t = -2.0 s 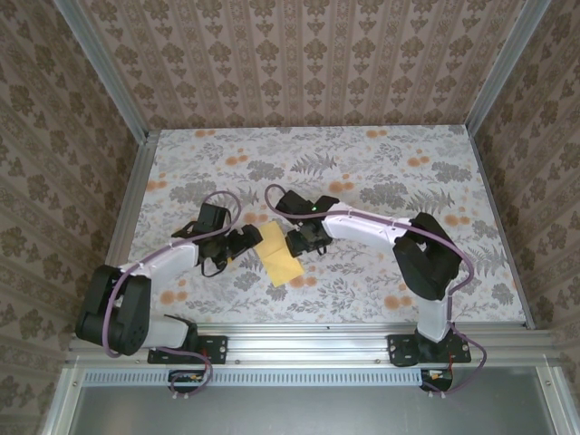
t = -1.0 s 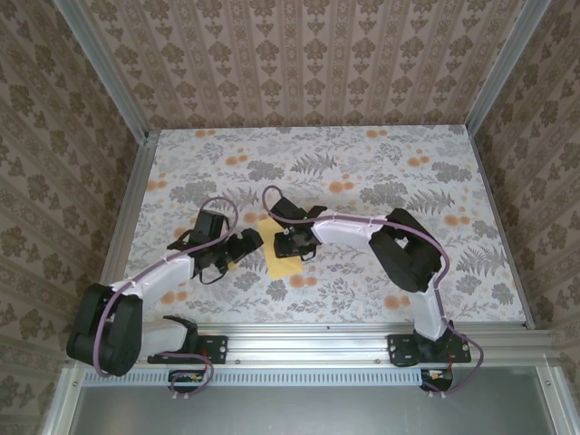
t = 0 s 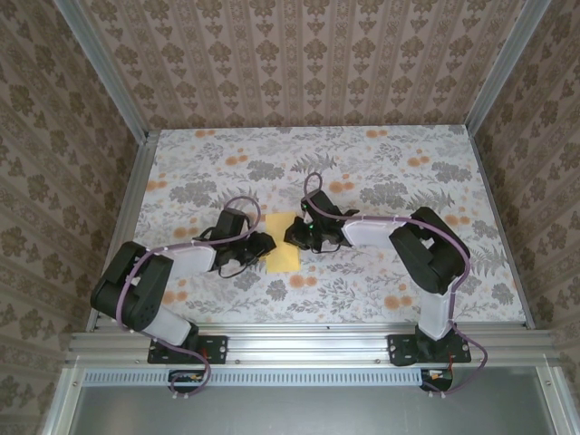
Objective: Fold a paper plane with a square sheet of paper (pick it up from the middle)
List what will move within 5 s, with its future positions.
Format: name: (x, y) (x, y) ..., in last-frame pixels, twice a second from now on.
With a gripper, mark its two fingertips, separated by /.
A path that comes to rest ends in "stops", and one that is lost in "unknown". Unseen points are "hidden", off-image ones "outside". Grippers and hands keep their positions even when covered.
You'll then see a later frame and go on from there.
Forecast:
yellow paper sheet: (282, 242) (282, 242) (282, 241) (283, 240) (283, 240) (274, 233) (260, 222) (258, 217) (273, 222) (300, 227) (306, 227)
robot's left gripper: (268, 251)/(274, 246) (269, 250)/(274, 245) (269, 250)/(276, 244) (273, 247)/(281, 241) (277, 245)/(284, 238) (280, 240)/(282, 239) (270, 229)/(270, 229) (260, 210)/(260, 210) (293, 229)/(294, 230) (305, 235)/(315, 239) (299, 209)/(321, 209)
robot's right gripper: (285, 241)/(287, 242) (292, 239)/(294, 240) (294, 241)/(298, 242) (295, 241)/(298, 242) (294, 241)/(297, 242) (292, 240)/(296, 242) (315, 208)/(331, 216) (355, 220)/(379, 229) (379, 227)/(403, 239) (381, 231)/(406, 244) (355, 233)/(377, 243)

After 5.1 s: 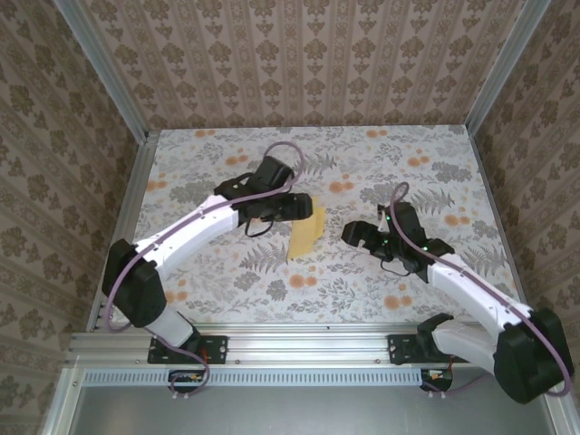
yellow paper sheet: (306, 227) (306, 227) (305, 230) (296, 244) (293, 247) (294, 250) (294, 250) (292, 247) stops
robot's left gripper: (283, 212)/(307, 210) (251, 235)/(275, 226) (248, 235)/(275, 224) (274, 233)/(291, 226) (278, 238)/(289, 233) (278, 244)/(289, 240) (279, 244)/(290, 239) (281, 243)/(291, 238) stops
robot's right gripper: (344, 234)/(365, 244) (309, 249)/(324, 257) (309, 249)/(309, 249) (308, 264)/(308, 264) (310, 265)/(311, 265) (311, 265)/(315, 268) (313, 265)/(313, 265) (296, 256)/(296, 257) (292, 255)/(292, 255) stops

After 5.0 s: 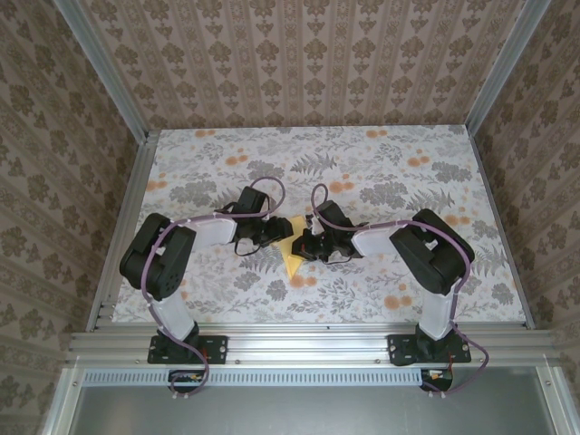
robot's left gripper: (280, 239)/(291, 234) (280, 238)/(291, 234) (280, 238)/(291, 234) (281, 238)/(291, 234) (281, 238)/(291, 234) (281, 238)/(291, 234) (278, 232)/(289, 227) (272, 236)/(277, 234) (281, 245)/(282, 245) (284, 249)/(284, 249) (283, 250)/(283, 250)

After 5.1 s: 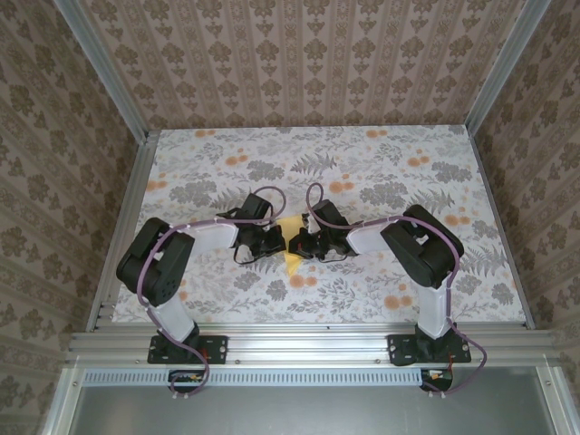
robot's right gripper: (288, 252)/(288, 252) (289, 254)/(289, 254) (293, 255)/(293, 255) (295, 259)/(296, 259) (292, 259)/(293, 260) (291, 259)/(292, 260) (291, 258)/(292, 259) (289, 257)/(292, 259) (285, 263)/(288, 264) stops

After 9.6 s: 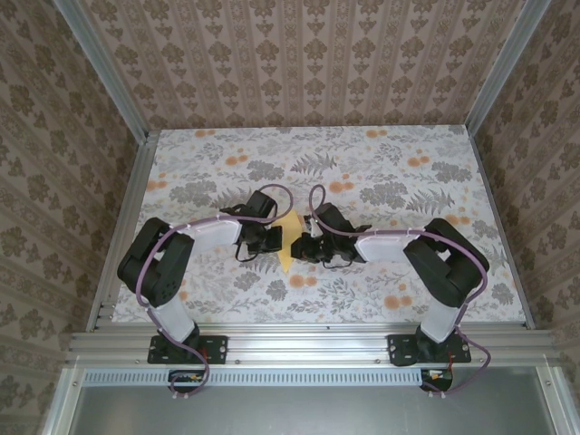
robot's left gripper: (277, 247)/(277, 247) (276, 247)/(277, 247) (266, 242)/(275, 241) (269, 245)/(274, 244) (280, 247)/(282, 247) (282, 247)/(284, 246) (276, 250)/(276, 250) (275, 252)/(276, 252) (275, 251)/(276, 251) (277, 246)/(282, 245) (289, 253)/(291, 252)
robot's right gripper: (291, 254)/(293, 255) (291, 254)/(293, 255) (293, 254)/(295, 255) (292, 254)/(295, 255) (292, 254)/(295, 255) (292, 254)/(295, 255) (294, 252)/(297, 253) (288, 244)/(289, 245) (287, 246)/(288, 247) (295, 251)/(296, 251) (302, 254)/(303, 254)

